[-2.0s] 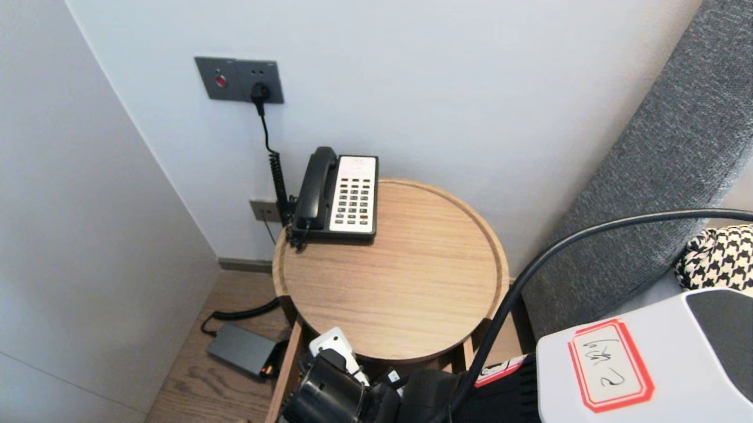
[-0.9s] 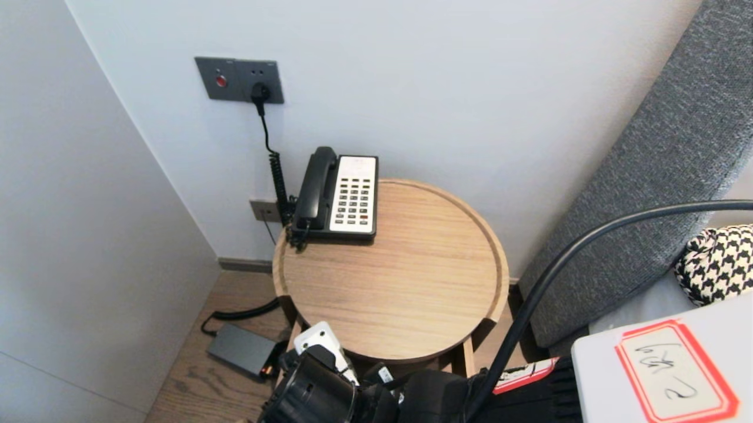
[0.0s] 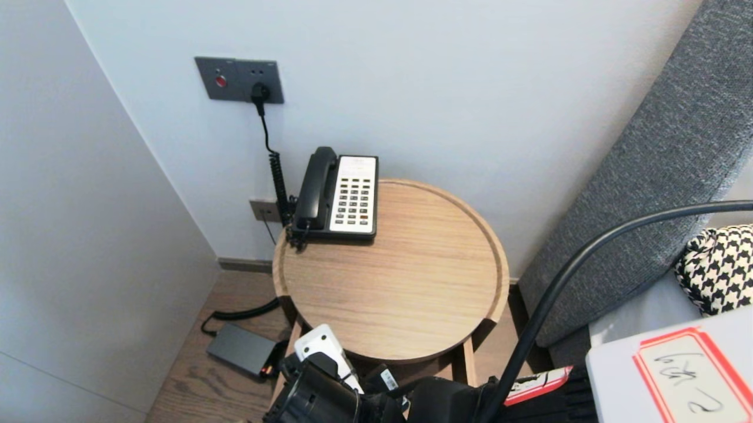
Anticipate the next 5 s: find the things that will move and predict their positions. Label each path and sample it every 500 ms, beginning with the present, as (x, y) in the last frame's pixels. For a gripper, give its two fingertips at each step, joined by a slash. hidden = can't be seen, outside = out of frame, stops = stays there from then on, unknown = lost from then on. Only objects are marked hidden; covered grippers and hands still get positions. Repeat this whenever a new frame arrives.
black remote control: hidden hidden hidden hidden hidden hidden hidden (379, 295) (404, 278) (431, 260) (448, 261)
black robot gripper: (352, 418)/(376, 401) (342, 422)/(367, 409) (338, 422)/(362, 411) (337, 414)/(362, 399) (337, 405)/(362, 387) (340, 385)/(366, 366) (350, 342)/(376, 323) (359, 299)/(386, 281) (386, 276)/(416, 265) (415, 254)/(446, 250) (432, 251)/(464, 252)

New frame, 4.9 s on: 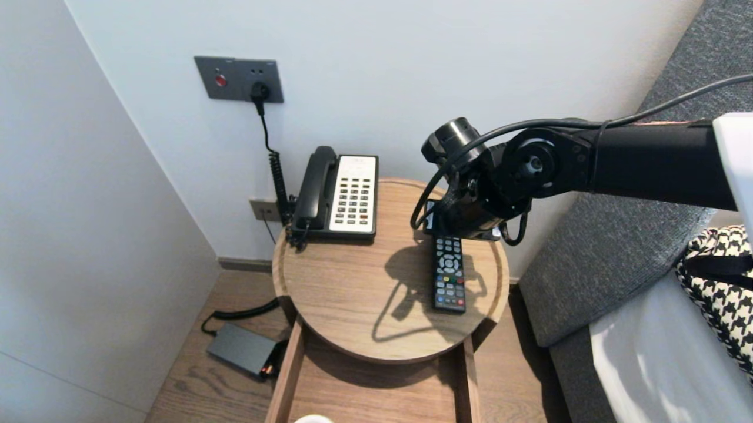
black robot gripper: (432, 250)/(464, 251) (431, 255)/(464, 255) (424, 255)/(471, 255) (449, 249)/(506, 250) (475, 242)/(541, 245) (483, 296)/(572, 301) (427, 371)/(514, 369) outside outside outside outside

